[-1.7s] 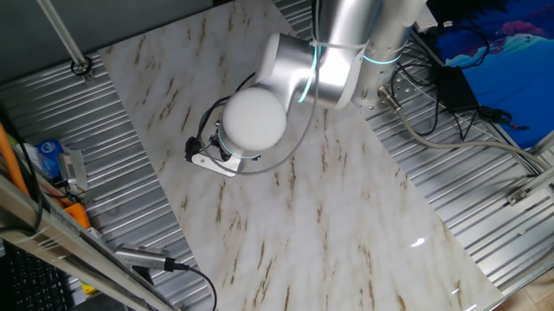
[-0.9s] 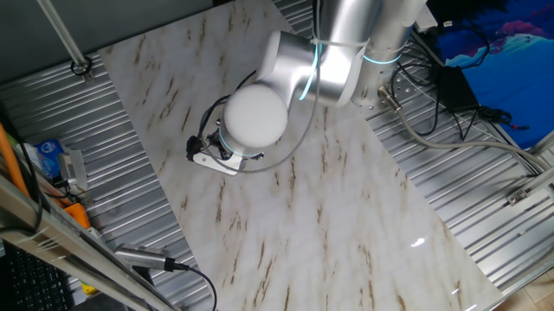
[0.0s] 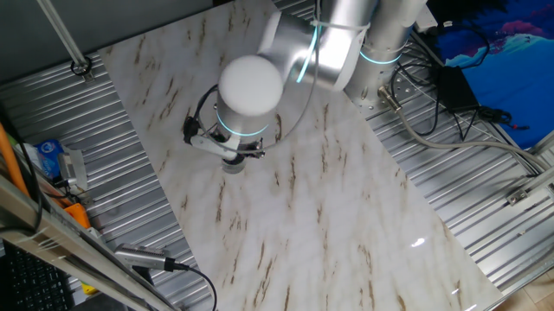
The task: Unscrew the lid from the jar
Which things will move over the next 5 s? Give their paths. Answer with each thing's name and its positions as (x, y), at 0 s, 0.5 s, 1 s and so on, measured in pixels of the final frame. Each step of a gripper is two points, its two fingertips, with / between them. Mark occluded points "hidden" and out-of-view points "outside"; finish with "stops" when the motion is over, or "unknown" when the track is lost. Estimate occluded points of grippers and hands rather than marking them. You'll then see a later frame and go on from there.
gripper: (250, 155)/(221, 145) (253, 149)/(224, 140) (256, 133)/(226, 125) (253, 129)/(233, 123) (244, 128)/(241, 127) (244, 128)/(241, 127) (244, 128)/(241, 127) (244, 128)/(241, 127) (243, 127)/(242, 127) (243, 127)/(243, 127) (238, 130)/(238, 130)

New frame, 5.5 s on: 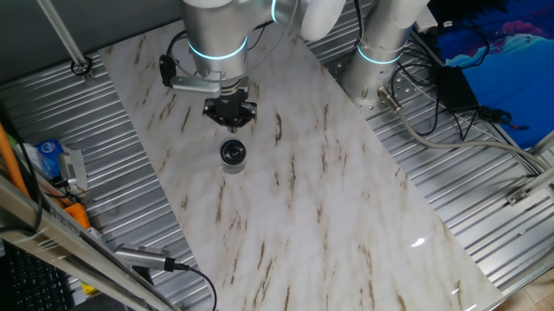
gripper: (234, 130)/(234, 130) (230, 130)/(230, 130) (231, 129)/(231, 129) (231, 130)/(231, 130) (231, 129)/(231, 129) (226, 123)/(226, 123) (201, 117)/(201, 117) (196, 112)/(196, 112) (196, 113)/(196, 113) (190, 108)/(190, 108) (164, 99)/(164, 99)

